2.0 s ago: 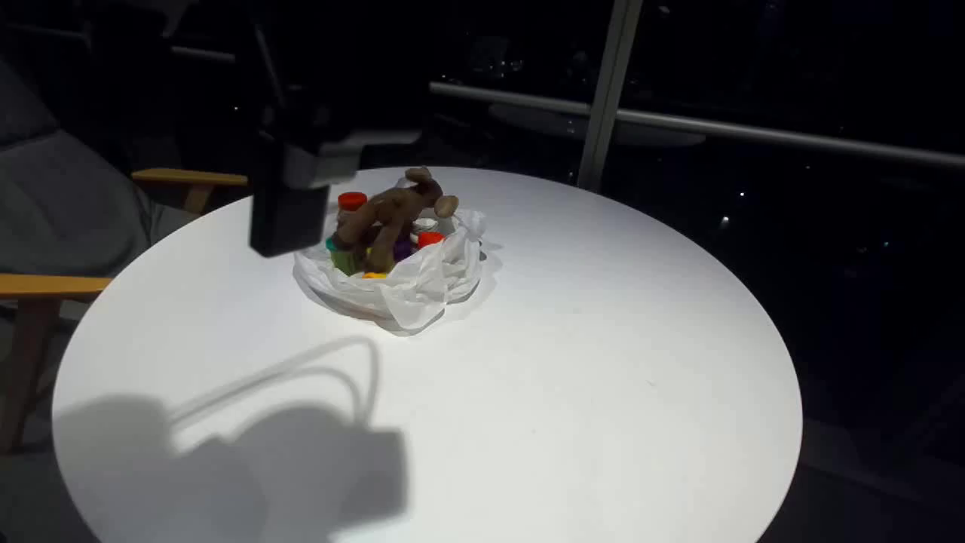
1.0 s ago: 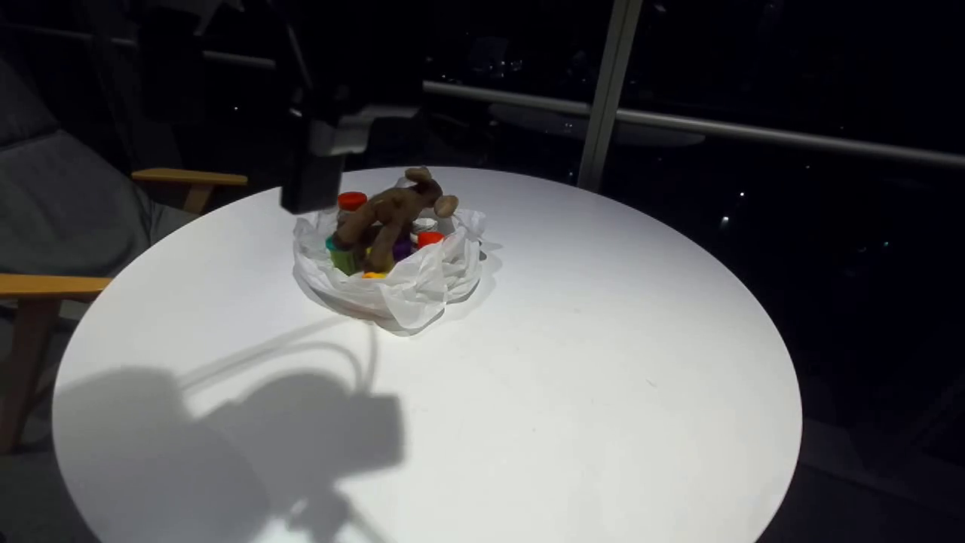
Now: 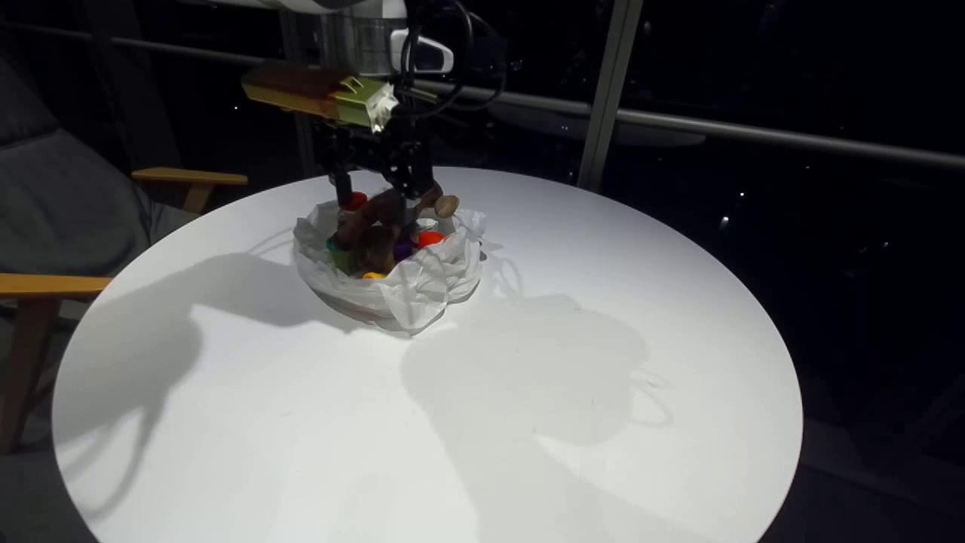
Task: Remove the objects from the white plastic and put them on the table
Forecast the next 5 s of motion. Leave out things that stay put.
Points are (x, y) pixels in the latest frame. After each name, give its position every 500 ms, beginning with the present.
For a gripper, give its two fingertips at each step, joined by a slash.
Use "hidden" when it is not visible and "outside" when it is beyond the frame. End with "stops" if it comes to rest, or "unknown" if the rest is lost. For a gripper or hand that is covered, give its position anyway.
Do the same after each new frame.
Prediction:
brown plush moose: (392, 217) (398, 220) (399, 217) (400, 194) (458, 225) (525, 295) (529, 317) (543, 315) stops
gripper: (406, 222)/(349, 206) (430, 214)/(383, 203) (420, 216)/(405, 213) (406, 183)/(396, 181) (477, 187)/(468, 185) (541, 307)/(532, 304) (555, 299)/(527, 288) (512, 194)/(452, 174) (431, 226)/(390, 195) (411, 263)/(384, 226) (413, 265)/(390, 228)

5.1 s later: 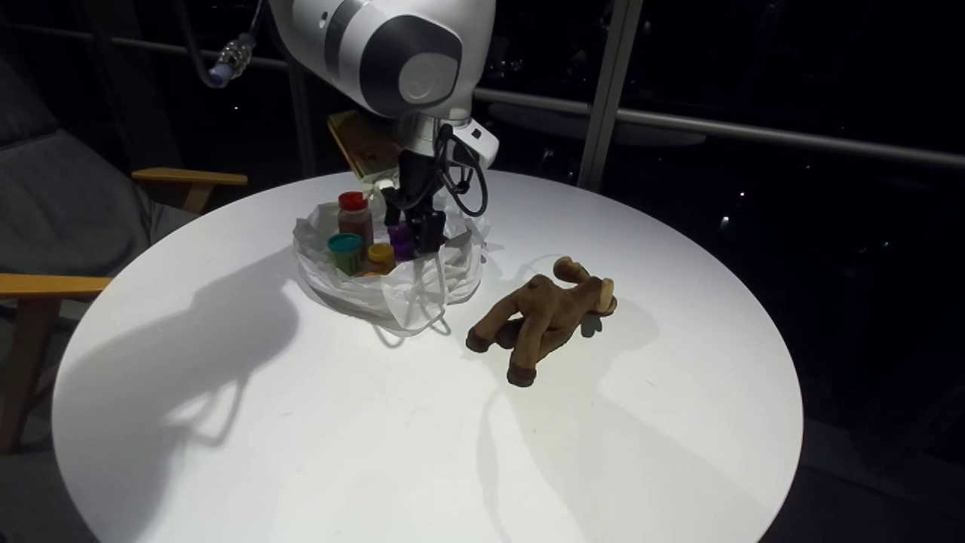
red toy strawberry: hidden (435, 246) (434, 246) (429, 246) (426, 245) (413, 236) (382, 237) (433, 303) (470, 347) (493, 379) (488, 387)
gripper: (414, 265)/(391, 228) (420, 269)/(398, 237) (431, 268)/(411, 238) (441, 261)/(421, 232) (437, 259)/(428, 244) (428, 253)/(419, 239) (371, 236)/(359, 220) (463, 337)/(441, 315) (495, 401)/(471, 380) (525, 344)/(476, 313) (458, 230)/(404, 207)

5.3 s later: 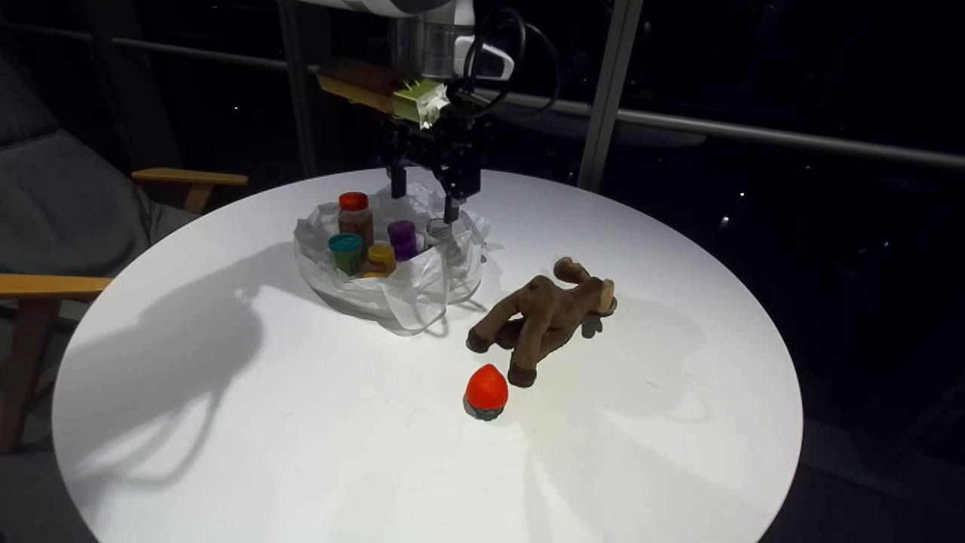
white bottle with blue label: (439, 241) (439, 241) (439, 241) (436, 240) (429, 223) (389, 194) (390, 271) (404, 365) stops
gripper: (451, 221)/(401, 199) (459, 234)/(417, 212) (459, 239)/(420, 218) (450, 238)/(431, 228) (446, 218)/(430, 210) (404, 173)/(386, 167) (387, 228)/(366, 220) (427, 343)/(404, 330) (437, 313)/(388, 290) (392, 229)/(340, 210) (414, 239)/(377, 212)

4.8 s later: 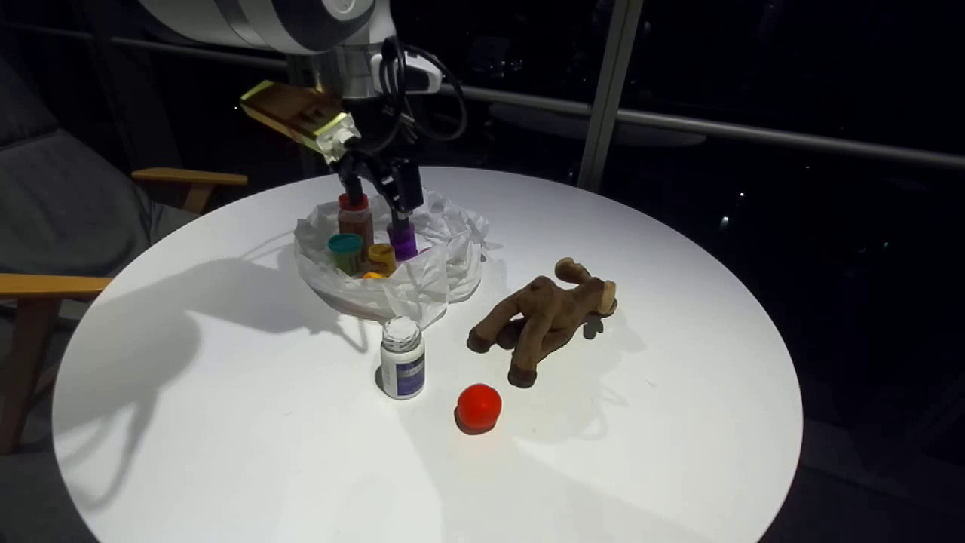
white bottle with blue label: (403, 359) (403, 359) (403, 359) (403, 359) (403, 359) (403, 359) (403, 359) (403, 359) (403, 359) (421, 363) (425, 363)
yellow tub with pink lid: hidden hidden (431, 264) (433, 268) (433, 268) (443, 250) (393, 234) (287, 263) (332, 333) (358, 337) (362, 336)
small yellow bottle: (380, 261) (380, 261) (380, 261) (380, 261) (380, 261) (380, 261) (370, 258) (351, 269) (350, 270) hidden hidden
gripper: (400, 230)/(357, 206) (417, 254)/(389, 223) (411, 278)/(391, 243) (437, 277)/(416, 241) (441, 277)/(425, 247) (453, 257)/(443, 239) (408, 236)/(397, 219) (301, 262)/(285, 243) (337, 331)/(314, 313) (386, 329)/(346, 305) (356, 250)/(300, 226)

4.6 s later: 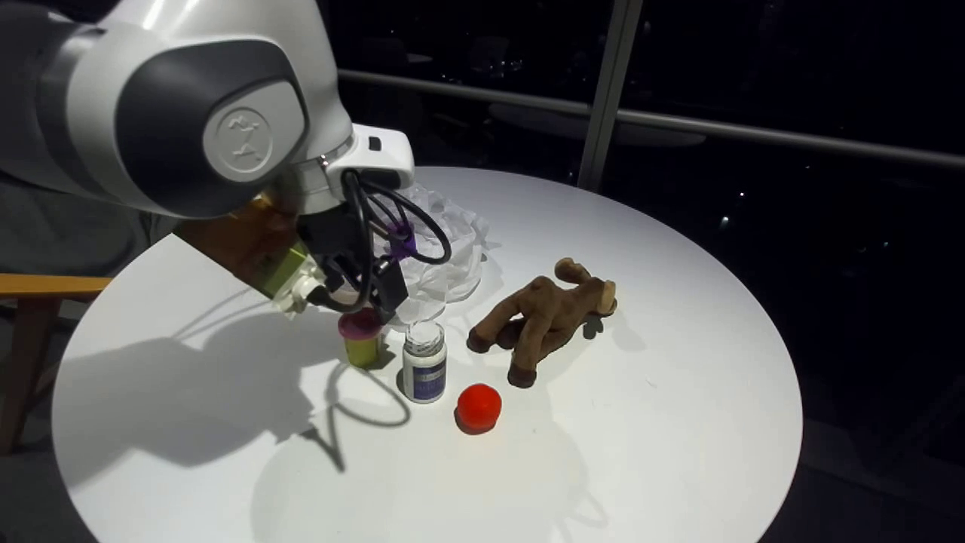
spice jar with red lid: hidden hidden hidden (356, 225) (358, 226) (360, 227) (349, 210) (326, 186) (292, 191) (264, 250) (240, 301)
gripper: (384, 317)/(338, 290) (355, 243)/(297, 221) (394, 248)/(333, 237) (386, 223)/(328, 214) (370, 208)/(314, 201) (371, 212)/(337, 210) (374, 204)/(350, 204) (343, 155)/(318, 157) (304, 170)/(276, 173) (269, 242)/(240, 241) (262, 272)/(231, 272)

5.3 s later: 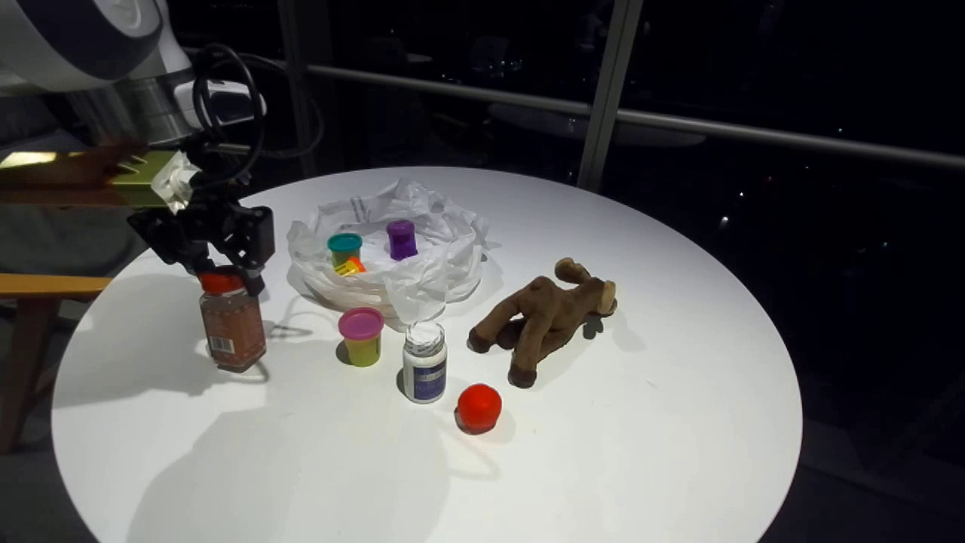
small purple tub: (401, 240) (401, 240) (401, 240) (401, 240) (401, 240) (401, 240) (401, 240) (417, 217) (434, 195) (457, 199) (478, 235)
gripper: (254, 290)/(221, 289) (270, 293)/(217, 289) (303, 224)/(241, 208) (400, 206)/(347, 192) (425, 232)/(376, 219) (432, 228)/(384, 217) (429, 236)/(390, 227) (424, 239)/(403, 233) (432, 193)/(410, 187) (479, 194)/(453, 188) (503, 251)/(477, 245)

